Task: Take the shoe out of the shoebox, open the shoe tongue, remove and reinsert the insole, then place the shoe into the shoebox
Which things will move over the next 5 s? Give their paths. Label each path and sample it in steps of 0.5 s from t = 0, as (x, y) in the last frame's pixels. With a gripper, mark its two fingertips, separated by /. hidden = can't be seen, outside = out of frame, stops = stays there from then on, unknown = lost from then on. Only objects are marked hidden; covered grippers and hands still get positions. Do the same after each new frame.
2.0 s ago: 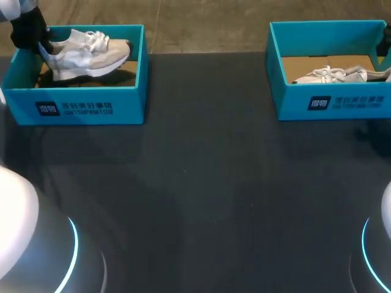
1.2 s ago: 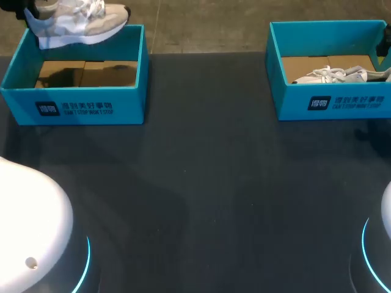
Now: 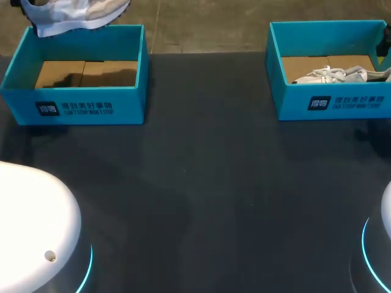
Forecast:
white and beige sneaker: (75, 8) (92, 16) (117, 37) (152, 69) (174, 95) (194, 118) (204, 145) (212, 165) (215, 178) (216, 181) (216, 182)
black insole with white logo: hidden hidden hidden hidden hidden (194, 124) (204, 149) (212, 169) (215, 181) (215, 183) (216, 184)
robot's left gripper: (29, 12)/(24, 12) (45, 22)/(39, 21) (65, 43)/(59, 43) (95, 76)/(89, 76) (115, 105)/(109, 105) (136, 126)/(130, 126) (144, 148)/(138, 148) (155, 166)/(150, 165) (160, 176)/(155, 175) (162, 180)/(154, 179) (183, 167)/(151, 170)

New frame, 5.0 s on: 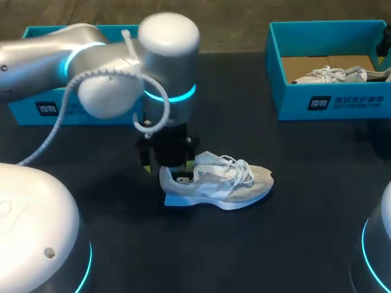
robot's left gripper: (183, 167)/(151, 170) (171, 150)/(139, 164) (137, 158)/(109, 180) (105, 162)/(86, 192) (90, 161)/(80, 195) (83, 160)/(81, 196) (88, 160)/(89, 194) (99, 156)/(100, 188) (119, 162)/(117, 191) (136, 169)/(134, 196) (153, 172)/(153, 198)

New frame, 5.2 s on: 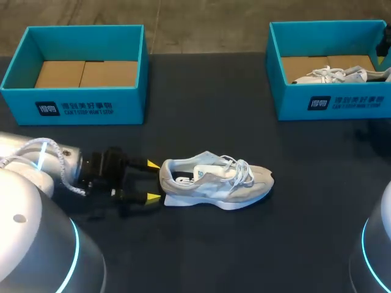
robot's left gripper: (158, 172)/(158, 197) (173, 172)/(173, 197) (177, 174)/(177, 197) stops
robot's right gripper: (381, 62)/outside (381, 62)/outside (381, 62)/outside (381, 62)/outside (381, 62)/outside (345, 76)/(382, 78) (317, 99)/(355, 100) (294, 111)/(332, 113) (293, 111)/(332, 116) (252, 128)/(290, 134) (213, 160)/(251, 165)

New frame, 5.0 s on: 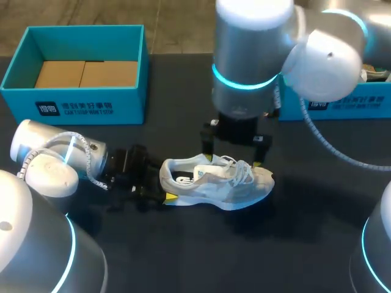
robot's right gripper: (213, 160)/(251, 165) (194, 172)/(231, 175) (185, 172)/(222, 174) (182, 172)/(219, 174) (182, 173)/(218, 174) (176, 165)/(212, 166) (159, 165)/(195, 164) (165, 168)/(200, 162) (183, 174)/(214, 164) (189, 176)/(219, 166) (201, 180)/(229, 169)

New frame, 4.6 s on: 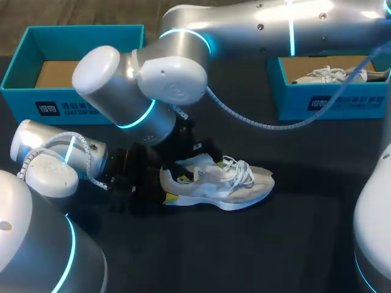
robot's right gripper: (191, 177)/(220, 167) (204, 179)/(231, 168) (217, 170)/(233, 164) (236, 162)/(236, 161) (262, 163)/(263, 163) (262, 176)/(268, 174) (252, 170)/(280, 163) (245, 161)/(276, 156) (225, 153)/(258, 145) (213, 153)/(225, 145) (196, 151)/(196, 151)

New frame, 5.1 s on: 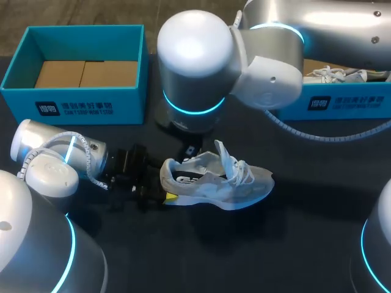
black insole with white logo: (216, 184) (216, 184) (216, 184) (216, 184) (216, 184) (216, 184) (216, 184) (216, 184) (218, 181) (216, 177) (203, 174)
robot's right gripper: (195, 152)/(195, 152) (188, 158)/(188, 158) (192, 160)/(192, 160) (194, 169)/(194, 169) (201, 177)/(201, 177) (199, 182)/(202, 171) (199, 186)/(201, 174) (202, 187)/(203, 182) (207, 182)/(207, 182) (211, 167)/(211, 167) (192, 162)/(192, 161)

